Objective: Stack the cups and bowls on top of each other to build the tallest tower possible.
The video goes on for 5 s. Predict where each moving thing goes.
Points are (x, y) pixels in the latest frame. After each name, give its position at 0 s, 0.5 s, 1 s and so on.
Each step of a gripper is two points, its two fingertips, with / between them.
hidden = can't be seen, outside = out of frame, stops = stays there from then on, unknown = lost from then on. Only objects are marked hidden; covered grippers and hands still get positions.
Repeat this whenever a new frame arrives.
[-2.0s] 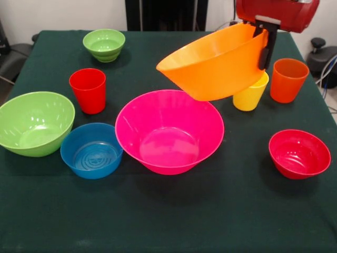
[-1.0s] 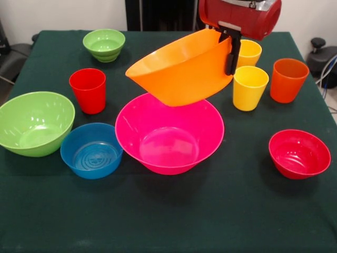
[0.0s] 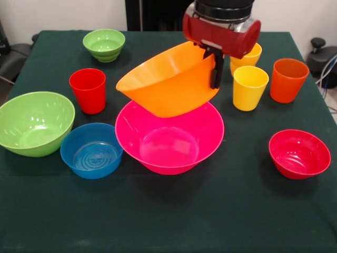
large orange bowl: (169, 80) (160, 89) (154, 100) (153, 110) (155, 117) (158, 121) (168, 130) stops
robot gripper: (206, 82)/(214, 88) (195, 93)/(202, 99) (187, 104)/(195, 111) (184, 117)/(193, 124) (185, 124)/(193, 131) (189, 127)/(197, 134) (192, 129)/(210, 139) (191, 130)/(220, 142) (192, 130)/(217, 141) (198, 131)/(209, 137) (198, 122)/(209, 128)

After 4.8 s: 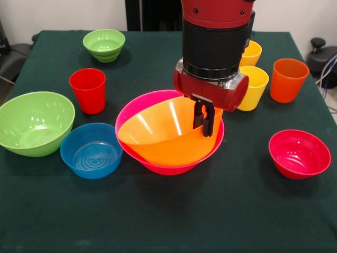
large orange bowl: (170, 131) (170, 125) (164, 110) (151, 96) (129, 82) (123, 80) (128, 80) (127, 83) (128, 83) (130, 83) (136, 83)
robot gripper: (197, 130)/(207, 136) (200, 111)/(211, 117) (196, 92)/(206, 97) (180, 77)/(190, 83) (155, 63)/(164, 69) (148, 60)/(157, 67) (160, 63)/(169, 69) (163, 72)/(172, 78) (164, 74)/(173, 80) (170, 75)/(180, 81) (177, 74)/(187, 80)

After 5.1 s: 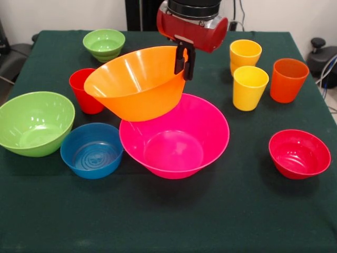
large orange bowl: (136, 83) (141, 83) (141, 83) (142, 83) (153, 88) (172, 121) stops
robot gripper: (178, 74)/(187, 80) (183, 74)/(193, 80) (183, 74)/(193, 80) (182, 74)/(194, 80) (176, 73)/(204, 84) (180, 75)/(208, 86) (180, 79)/(208, 89) (175, 72)/(204, 82) (152, 66)/(178, 77) (131, 64)/(155, 76) (126, 66)/(149, 78)

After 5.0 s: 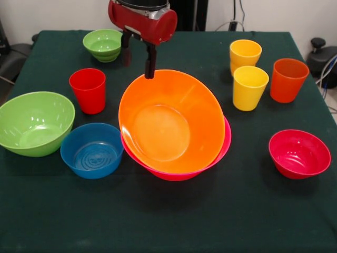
large orange bowl: (172, 121) (172, 121) (172, 121) (172, 122) (173, 128) (175, 134) stops
robot gripper: (126, 66)/(149, 78) (127, 70)/(151, 82) (127, 75)/(151, 87) (130, 90)/(152, 102) (134, 103)/(156, 114) (137, 111)/(159, 122) (132, 104)/(155, 115) (127, 89)/(152, 101) (132, 83)/(158, 93) (166, 80)/(195, 88) (186, 74)/(215, 81)

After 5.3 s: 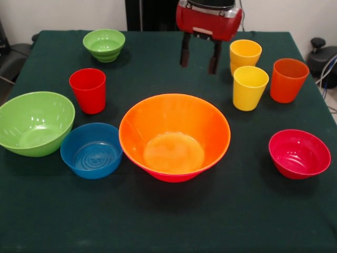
robot gripper: (184, 66)/(212, 74) (156, 58)/(182, 67) (151, 57)/(177, 66) (144, 56)/(170, 66) (144, 66)/(170, 76) (146, 74)/(173, 85) (158, 73)/(186, 84) (173, 71)/(201, 81) (176, 61)/(203, 73) (163, 50)/(185, 64) (164, 45)/(180, 61)

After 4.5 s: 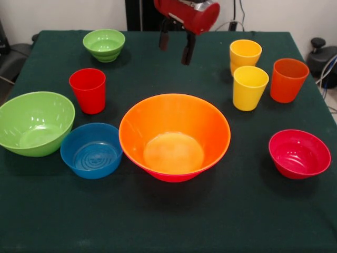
robot gripper: (163, 50)/(185, 64) (164, 45)/(180, 61) (168, 44)/(178, 62) (175, 49)/(183, 68) (189, 44)/(197, 62) (193, 30)/(200, 48) (202, 27)/(208, 45) (215, 33)/(221, 50) (217, 40)/(222, 57) (219, 47)/(223, 65) (227, 48)/(228, 66)

